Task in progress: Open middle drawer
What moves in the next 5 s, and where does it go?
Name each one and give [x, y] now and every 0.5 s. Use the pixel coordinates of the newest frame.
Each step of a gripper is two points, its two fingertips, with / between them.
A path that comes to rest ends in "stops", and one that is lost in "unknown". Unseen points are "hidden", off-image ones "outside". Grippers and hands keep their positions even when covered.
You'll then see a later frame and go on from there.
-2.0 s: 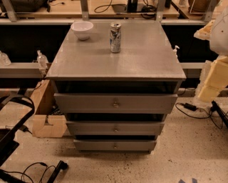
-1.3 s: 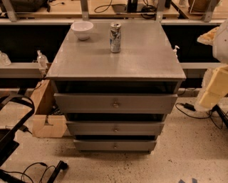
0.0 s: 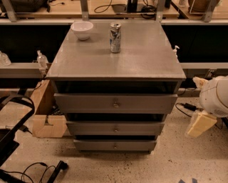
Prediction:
robot gripper with yellow fingers: [194, 79]/[189, 135] [185, 90]/[180, 144] [171, 101]/[167, 150] [154, 112]/[151, 156] [146, 115]/[144, 157] [143, 117]/[143, 158] [140, 125]/[142, 164] [139, 126]/[142, 162] [139, 124]/[141, 158] [138, 122]/[141, 153] [137, 121]/[139, 143]

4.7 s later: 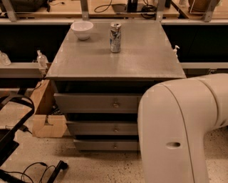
gray drawer with round knob: [115, 126] [115, 126] [115, 128] [115, 130] [115, 131] [115, 131] [115, 133] [115, 134] [115, 135] [115, 136] [115, 138]
robot gripper with yellow fingers: [138, 121]/[141, 152] [137, 121]/[138, 139] [136, 124]/[136, 135] [135, 128]/[135, 136] [135, 130]/[135, 137] [135, 131]/[135, 139] [134, 134]/[134, 142] [134, 137]/[134, 144] [134, 139]/[134, 146] [134, 142]/[134, 150] [134, 145]/[134, 153]

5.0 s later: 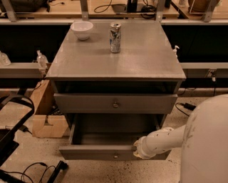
robot gripper with yellow fingers: [134, 145]/[134, 153] [134, 147]/[134, 156] [134, 148]/[134, 157] [133, 149]/[133, 158] [133, 150]/[132, 159] [133, 151]/[132, 160] [133, 151]/[132, 162] [132, 149]/[132, 169] [132, 144]/[134, 177] [133, 143]/[135, 179] [132, 149]/[132, 172]

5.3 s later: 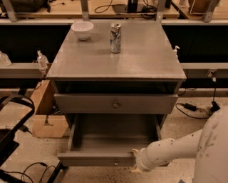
robot gripper with yellow fingers: [132, 150]/[132, 171] [133, 151]/[132, 166] [133, 151]/[133, 165] [133, 151]/[133, 165] [133, 152]/[133, 164] [133, 152]/[133, 164] [133, 153]/[133, 164] stops

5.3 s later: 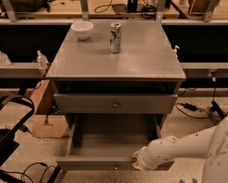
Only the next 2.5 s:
robot gripper with yellow fingers: [133, 155]/[133, 164] [133, 155]/[133, 164] [133, 155]/[133, 164] [133, 155]/[133, 165] [134, 151]/[136, 174] [135, 146]/[139, 182]

